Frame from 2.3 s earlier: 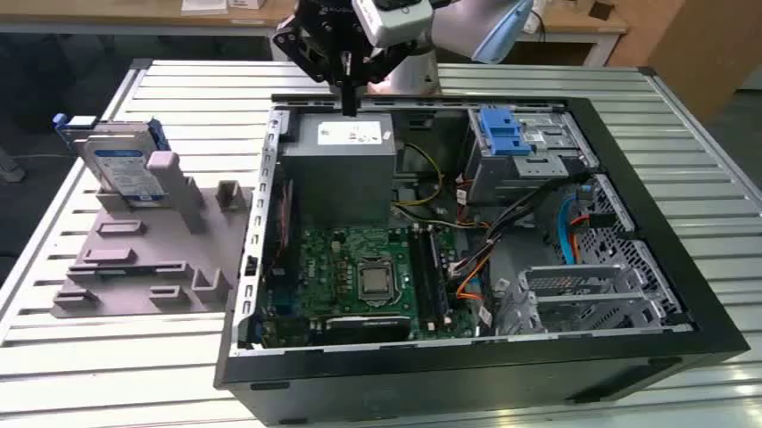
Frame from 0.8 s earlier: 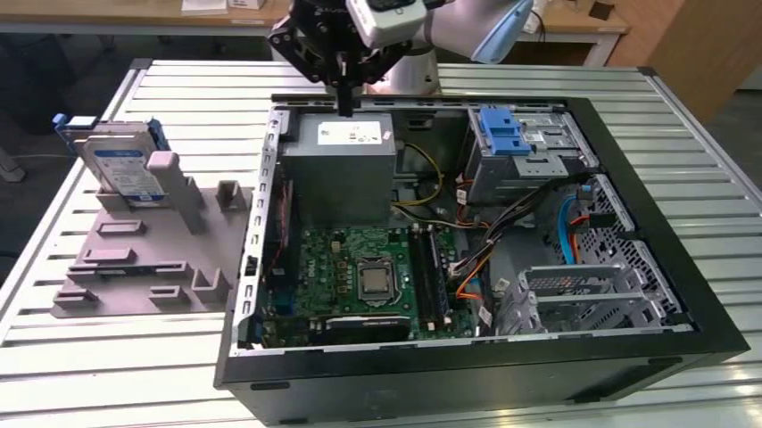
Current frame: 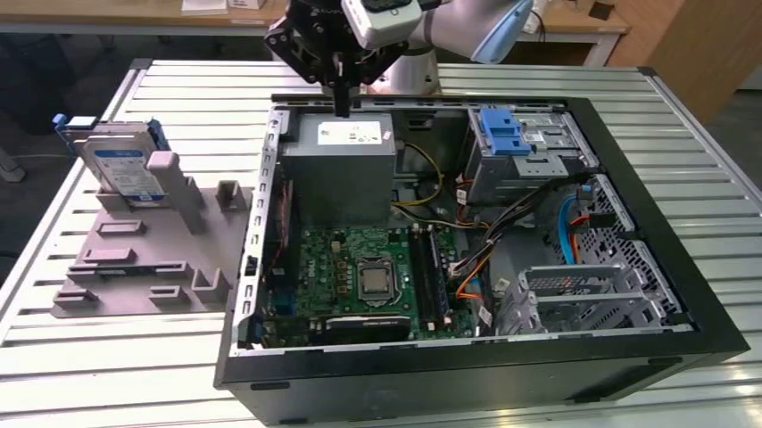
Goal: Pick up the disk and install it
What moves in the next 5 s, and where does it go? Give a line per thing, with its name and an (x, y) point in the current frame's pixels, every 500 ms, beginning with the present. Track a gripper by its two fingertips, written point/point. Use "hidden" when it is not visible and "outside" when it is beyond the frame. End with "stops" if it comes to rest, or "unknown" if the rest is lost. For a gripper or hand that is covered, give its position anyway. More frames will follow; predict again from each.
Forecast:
gripper: (346, 113)/(346, 113) (344, 114)/(344, 114) (342, 114)/(341, 114) (339, 115)/(339, 115) (336, 115)/(335, 115) (331, 114)/(331, 114) (323, 112)/(323, 112) (315, 110)/(314, 110) (307, 110)/(307, 110) (300, 109)/(299, 109) (294, 109)/(294, 109)

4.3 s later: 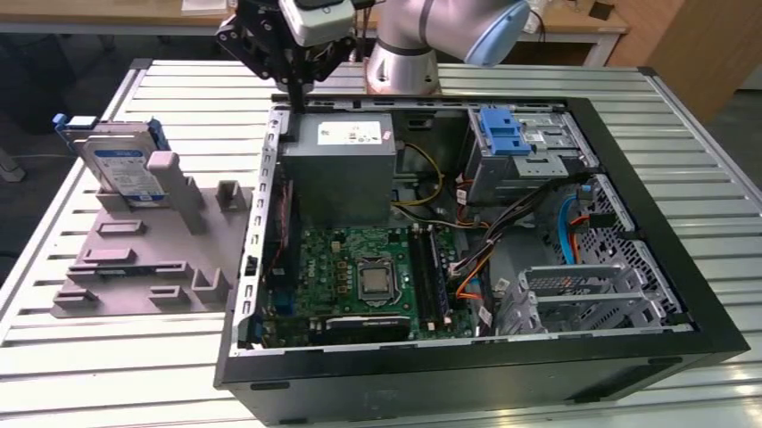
gripper: (303, 110)/(302, 110) (296, 109)/(296, 109) (291, 109)/(291, 109) (288, 109)/(287, 109) (287, 109)/(287, 109) (285, 109)/(284, 109) (282, 109)/(281, 109) (280, 109)/(279, 109) stops

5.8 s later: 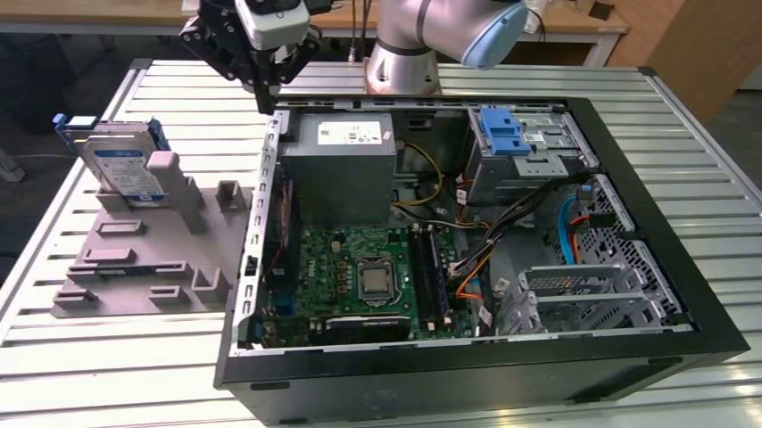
gripper: (272, 111)/(271, 111) (267, 111)/(266, 111) (262, 111)/(261, 111) (258, 111)/(257, 111) (254, 112)/(253, 111) (248, 112)/(248, 111) (238, 109)/(237, 109) (220, 107)/(219, 107) (200, 107)/(200, 107) (181, 107)/(181, 107) (161, 108)/(161, 108)

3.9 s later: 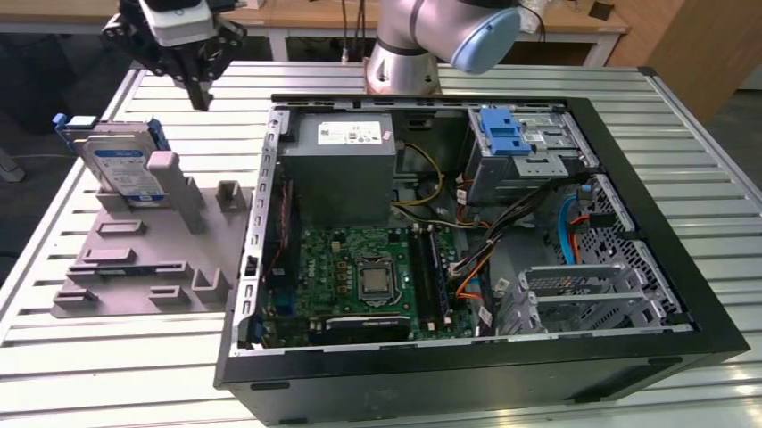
gripper: (204, 107)/(204, 107) (185, 107)/(185, 107) (166, 108)/(165, 108) (145, 108)/(145, 108) (128, 107)/(128, 107) (111, 105)/(111, 105) (93, 104)/(92, 104) (83, 104)/(82, 104) stops

